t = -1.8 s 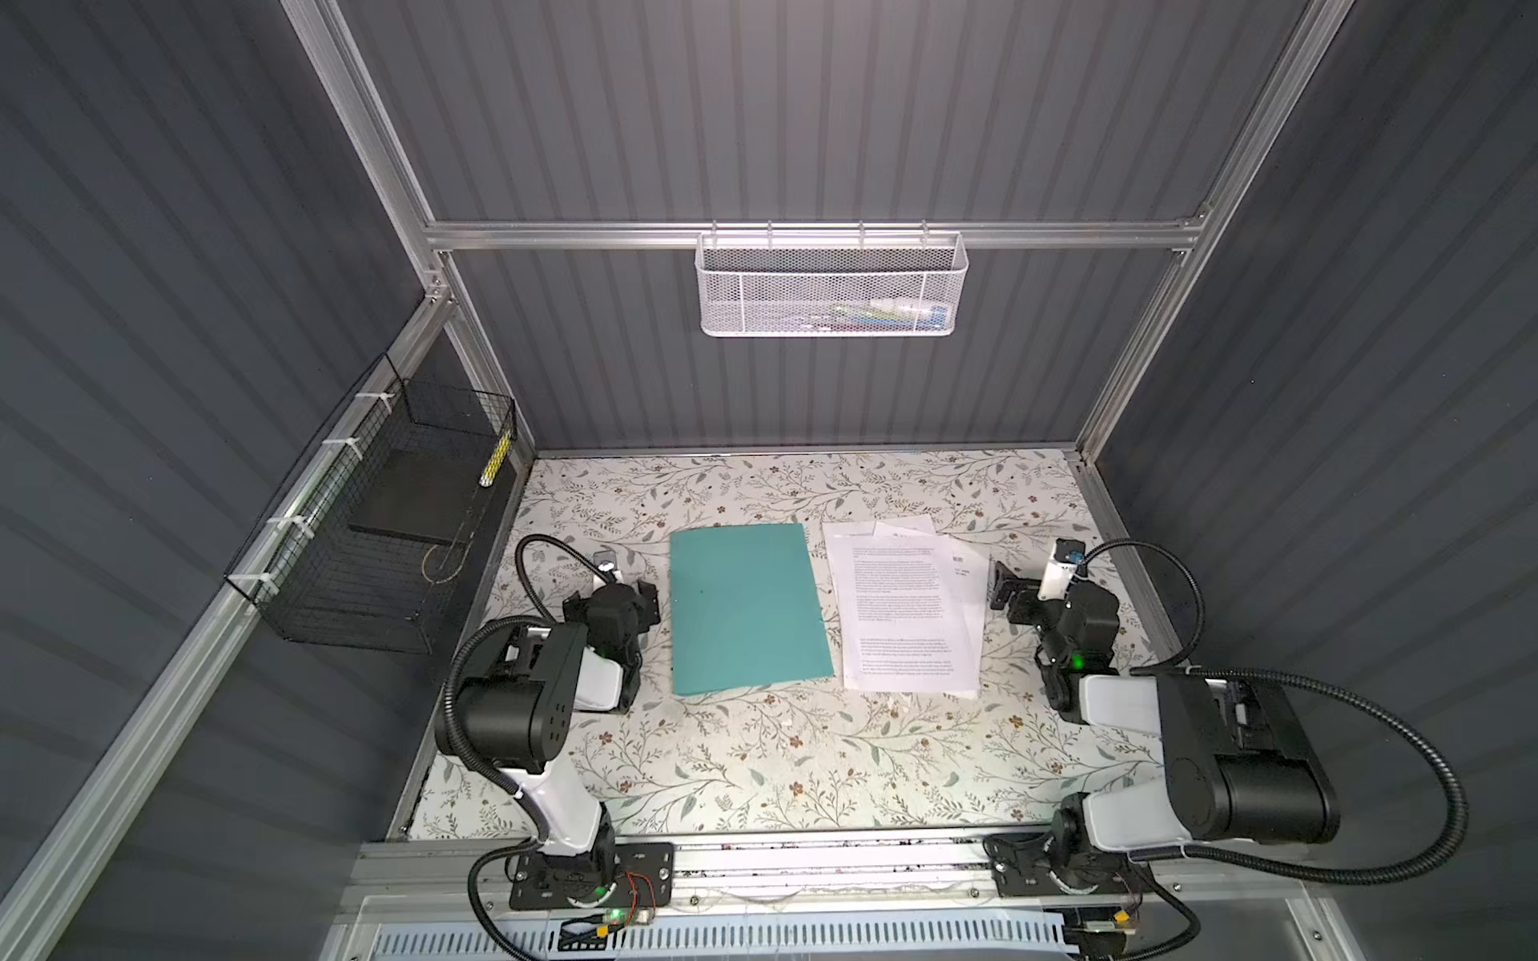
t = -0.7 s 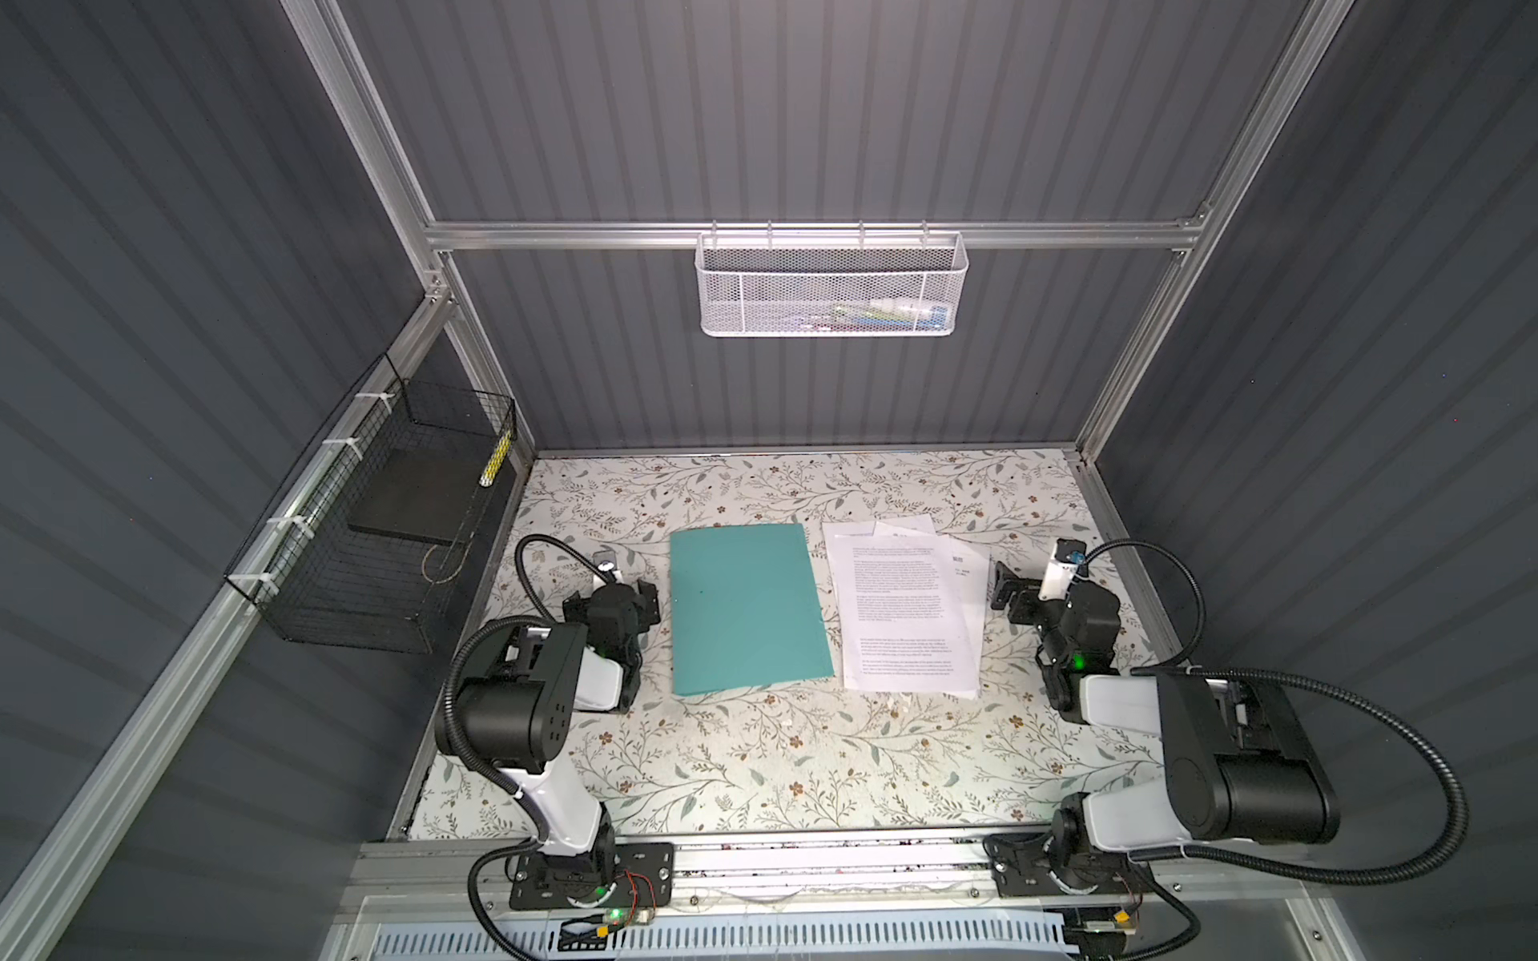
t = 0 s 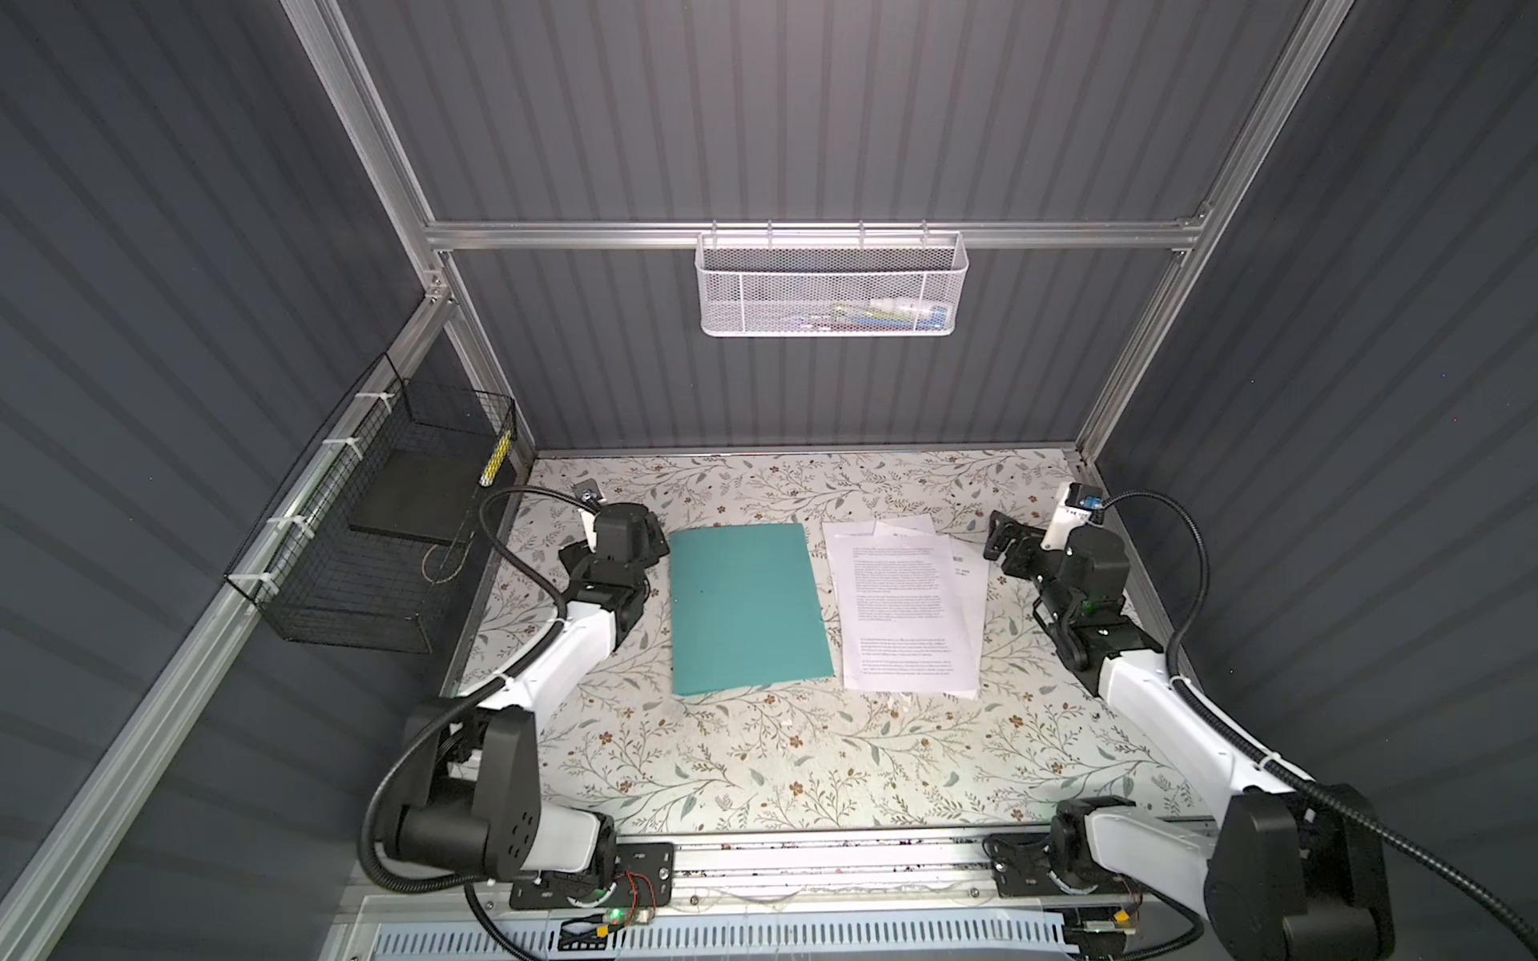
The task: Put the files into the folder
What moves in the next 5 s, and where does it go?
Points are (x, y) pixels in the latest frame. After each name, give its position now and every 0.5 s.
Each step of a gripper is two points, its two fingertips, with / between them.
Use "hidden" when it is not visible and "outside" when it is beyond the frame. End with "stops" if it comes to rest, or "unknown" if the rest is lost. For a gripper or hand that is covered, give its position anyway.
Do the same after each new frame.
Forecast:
robot's left gripper: (582, 545)/(639, 522) (654, 648)/(679, 610) (689, 685)/(709, 651) (703, 686)/(722, 656) (703, 693)/(722, 665) (699, 701)/(719, 673) (695, 693)/(712, 667) (697, 684)/(711, 662) (702, 678)/(709, 666) stops
robot's right gripper: (994, 515)/(1052, 528) (942, 550)/(983, 573) (922, 554)/(955, 580) (920, 553)/(952, 578) (919, 553)/(951, 578) (918, 555)/(949, 580) (915, 557)/(946, 582) (912, 558)/(942, 583) (905, 561)/(935, 584) (880, 574)/(911, 592) (866, 583)/(899, 600)

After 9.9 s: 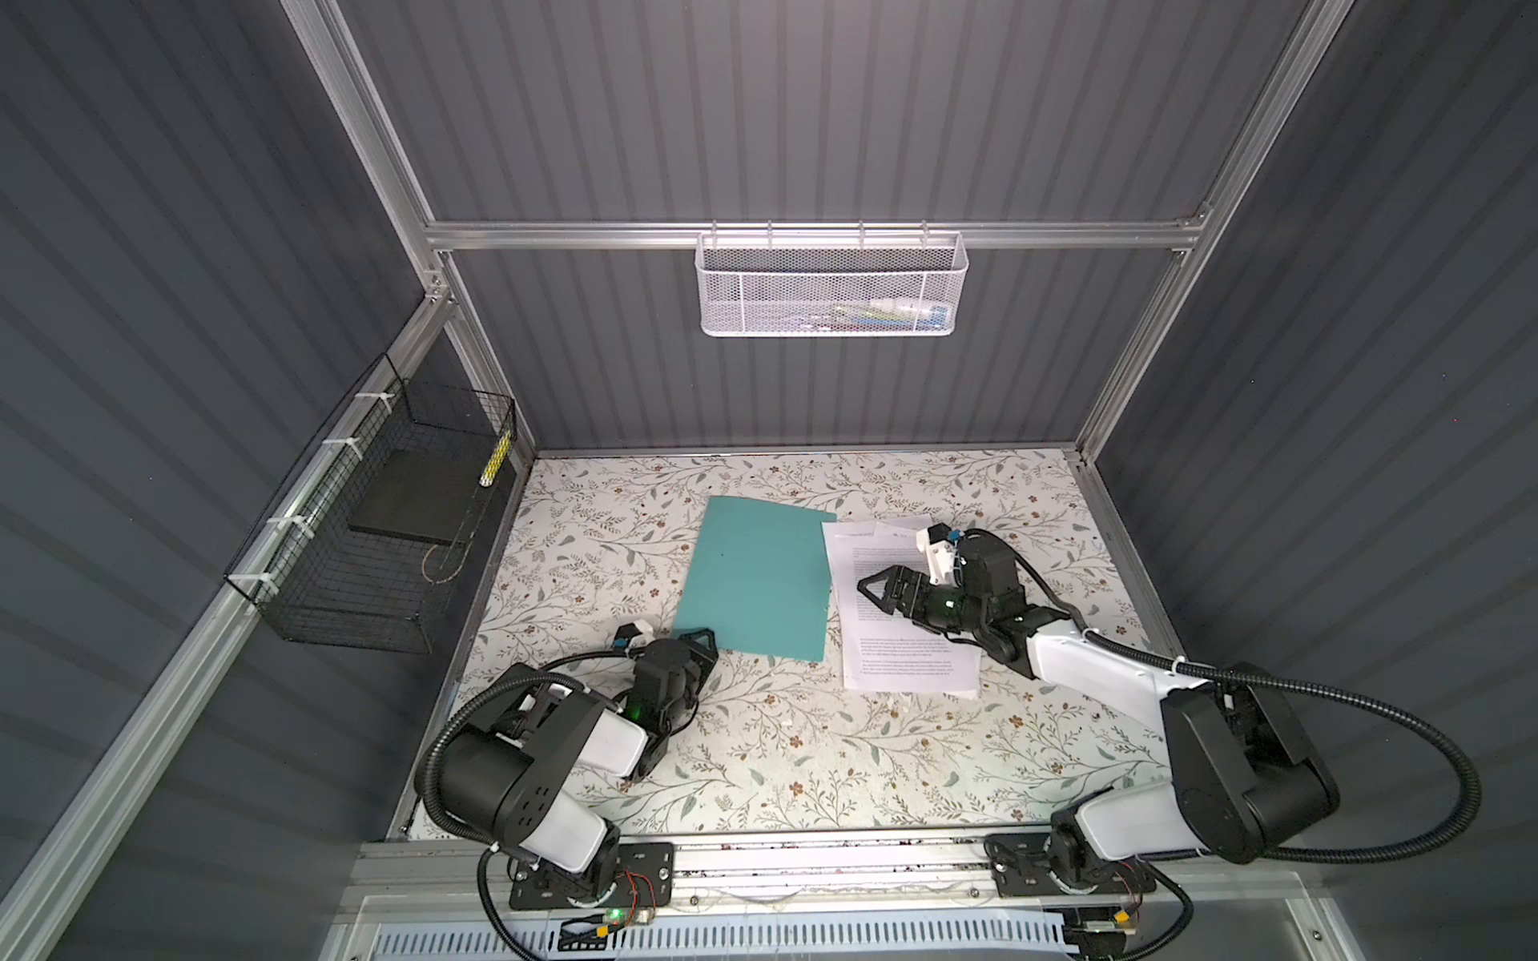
robot's left gripper: (703, 647)/(711, 633) (699, 644)/(707, 629) (703, 638)/(711, 625) (712, 616)/(712, 616) (699, 615)/(699, 614) (692, 601)/(692, 601) (692, 603)/(692, 602) (695, 606)/(695, 606) (697, 622)/(702, 601) (675, 642)/(723, 612) (654, 655)/(704, 645)
robot's right gripper: (860, 585)/(892, 601) (859, 587)/(892, 603) (859, 588)/(891, 604) (859, 588)/(891, 604) (853, 585)/(884, 601) (819, 593)/(843, 605) (798, 590)/(808, 599) (790, 594)/(800, 605) (791, 594)/(792, 594) (796, 573)/(796, 573) (792, 568)/(793, 568)

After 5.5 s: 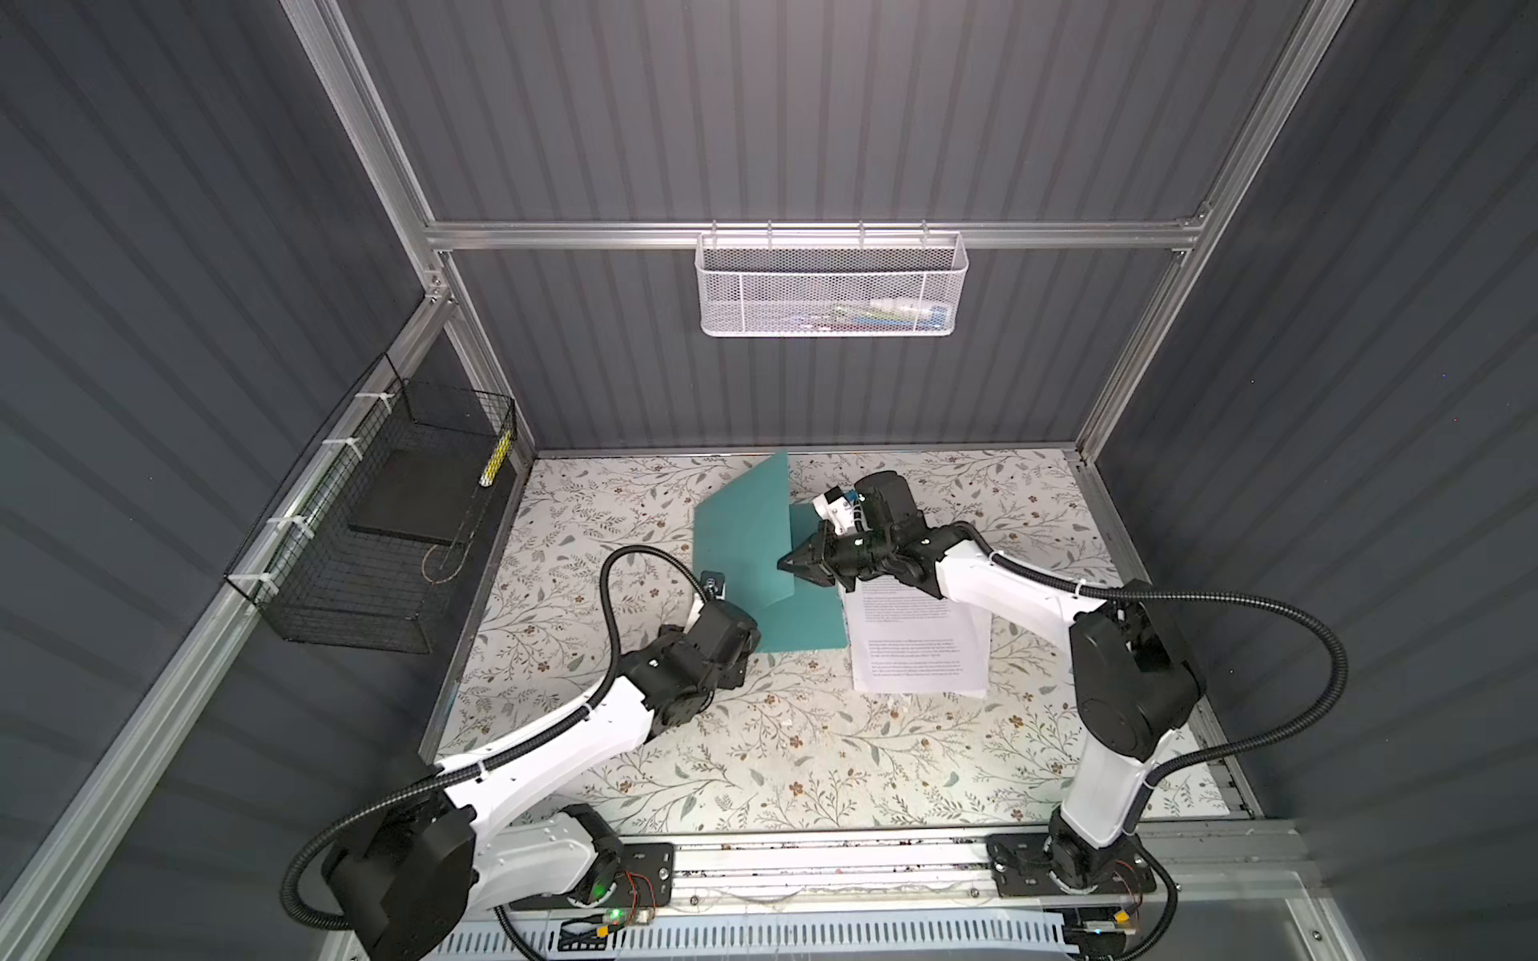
teal folder: (767, 565) (764, 566) (779, 568) (769, 576) (737, 586) (712, 594) (690, 601) (692, 603) (692, 603) (698, 603) (714, 602)
robot's left gripper: (683, 636)/(733, 644) (712, 624)/(746, 632) (719, 620)/(721, 620) (713, 623)/(713, 624) (691, 653)/(692, 652) (649, 685)/(674, 662) (618, 721)/(644, 679) (683, 619)/(723, 594) (694, 588)/(732, 577) (698, 593)/(734, 584) (729, 588)/(763, 580)
robot's right gripper: (779, 565)/(779, 566) (775, 568)/(775, 569) (765, 559)/(771, 566) (803, 520)/(815, 540) (818, 577)/(839, 592) (809, 619)/(830, 630) (809, 619)/(830, 629) (820, 565)/(846, 572) (885, 572)/(911, 585) (913, 563)/(937, 579) (981, 586)/(1015, 604)

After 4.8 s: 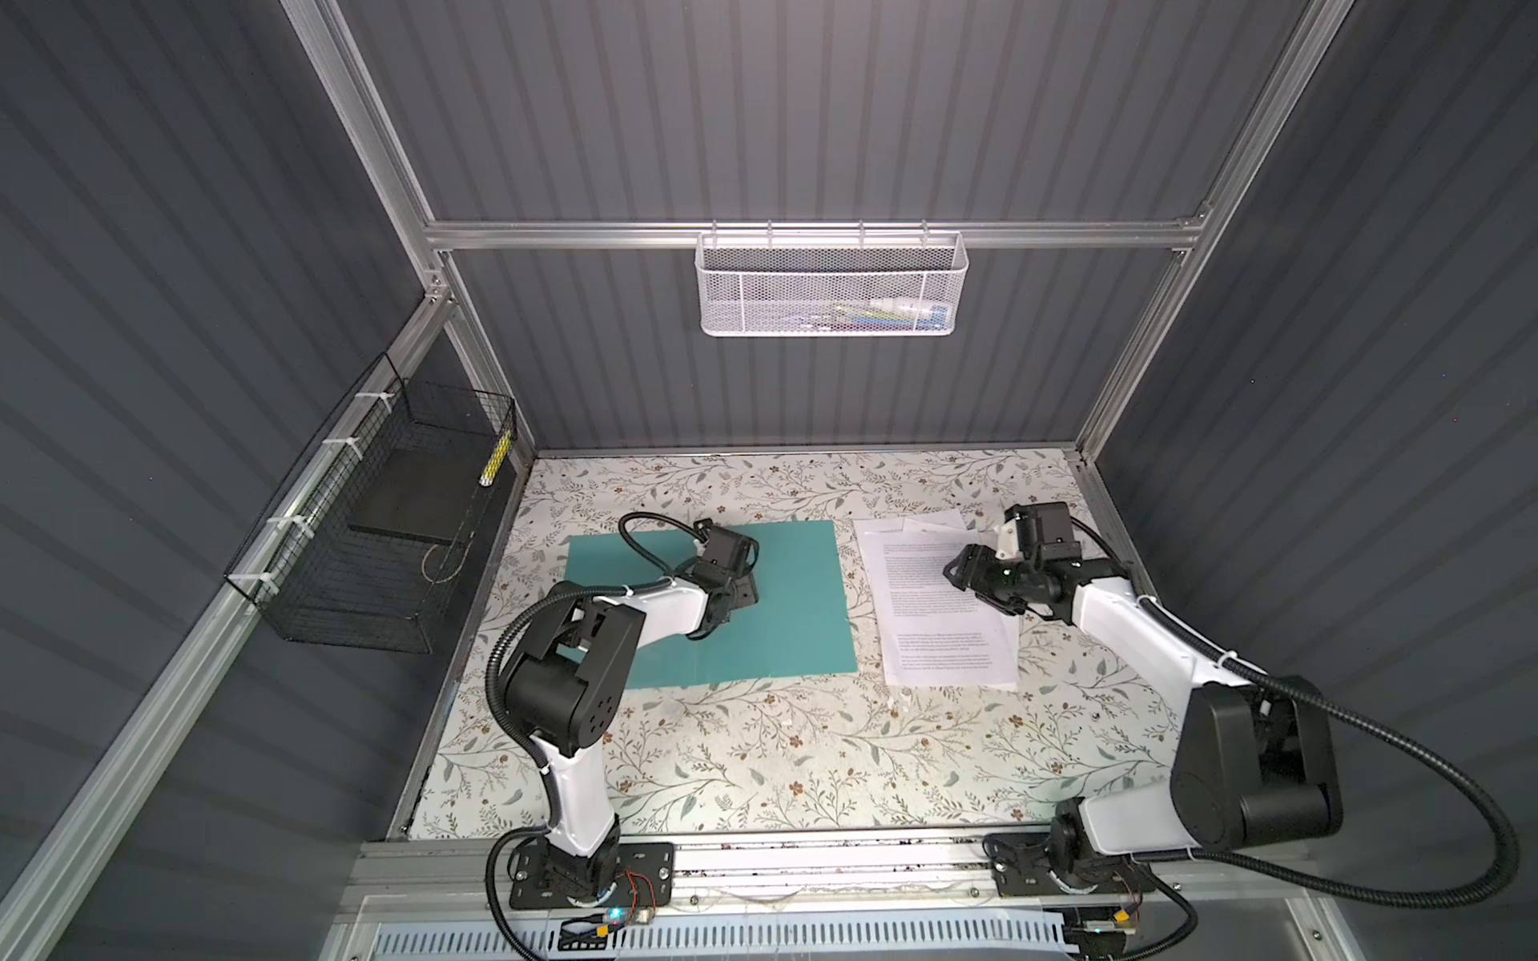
white printed sheet: (937, 605) (937, 605) (937, 605) (937, 605) (937, 605) (937, 605) (934, 602) (930, 599) (932, 603) (931, 593) (909, 537)
robot's left gripper: (712, 591)/(746, 582) (733, 586)/(768, 577) (818, 556)/(855, 552) (857, 590)/(891, 586) (888, 587)/(920, 583) (890, 592)/(921, 588) (891, 592)/(922, 588) (891, 592)/(921, 587) (891, 592)/(921, 587) (873, 585)/(907, 579) (744, 526)/(783, 512)
robot's right gripper: (945, 571)/(974, 588) (994, 602)/(1029, 623) (990, 617)/(1024, 638) (986, 609)/(1018, 629) (985, 613)/(1016, 634) (982, 616)/(1012, 638) (962, 617)/(987, 640) (945, 589)/(960, 611) (952, 598)/(968, 615) (965, 599)/(966, 600) (905, 508)/(905, 508)

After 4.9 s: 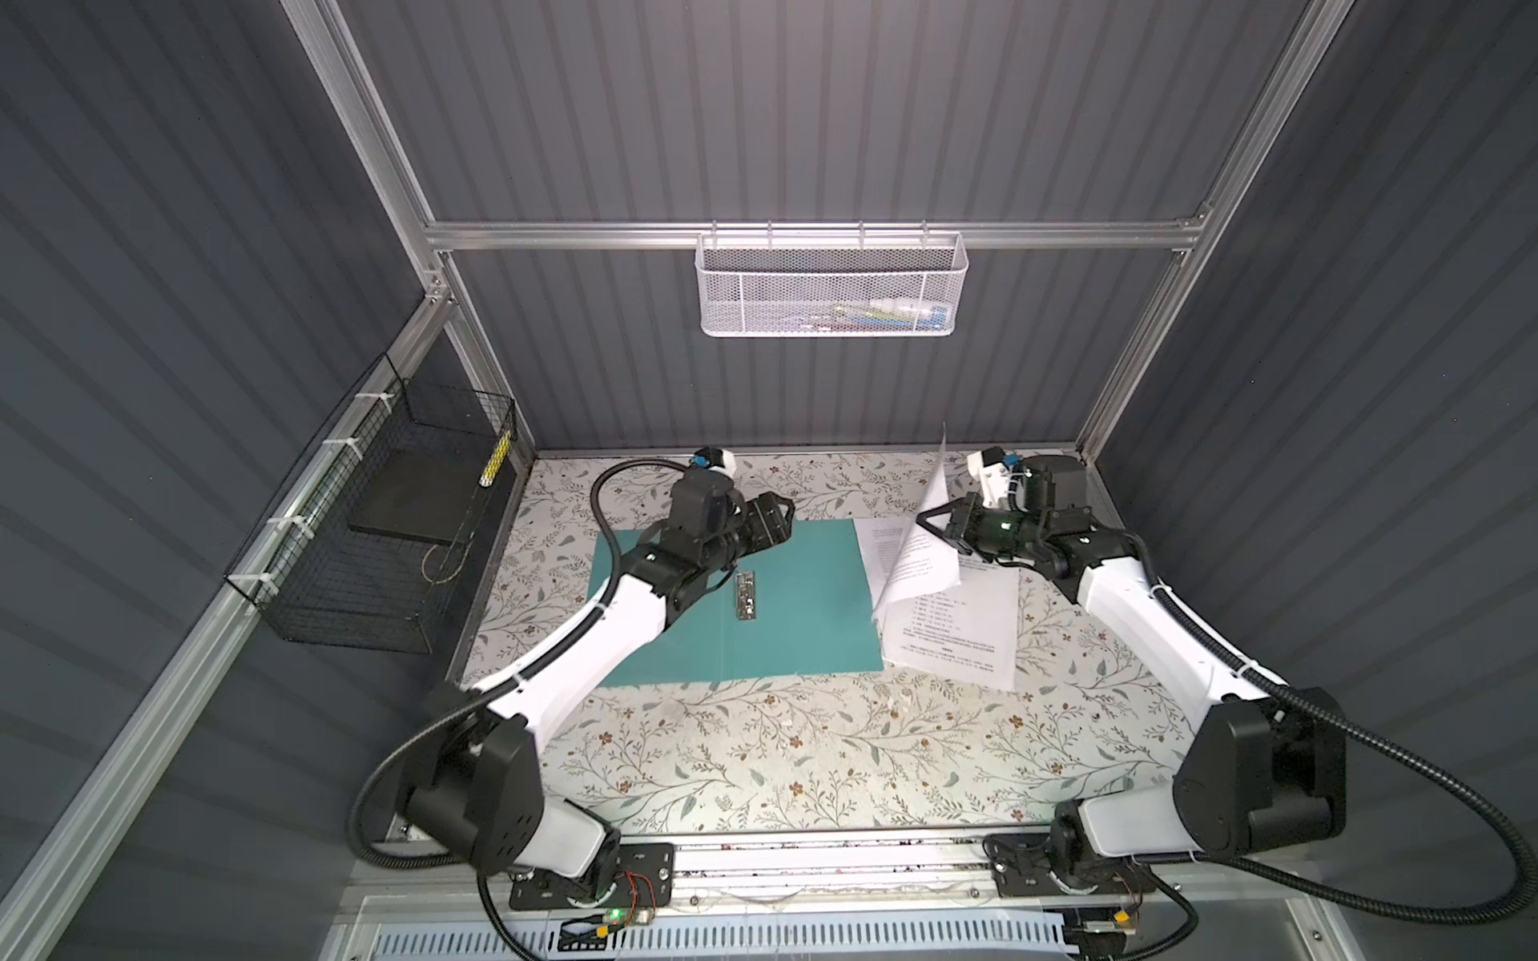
white printed sheet: (923, 545) (821, 485) (750, 527) (751, 546) (750, 543) (743, 567) (729, 571) (710, 575) (695, 578) (678, 584) (673, 591)
robot's left gripper: (756, 519)/(795, 506) (665, 551)/(715, 528) (630, 538)/(677, 513) (656, 565)/(697, 540) (658, 566)/(698, 542) (656, 571)/(704, 541) (656, 567)/(701, 536) (653, 578)/(698, 547) (652, 585)/(696, 554) stops
robot's right gripper: (920, 520)/(920, 520) (826, 457)/(827, 457) (770, 514)/(771, 514) (778, 549)/(778, 549) (774, 548)/(775, 548) (765, 564)/(766, 564) (753, 567)/(753, 567) (734, 569)/(735, 569) (723, 579)/(724, 580) (710, 586)/(711, 587) (704, 592)/(713, 596)

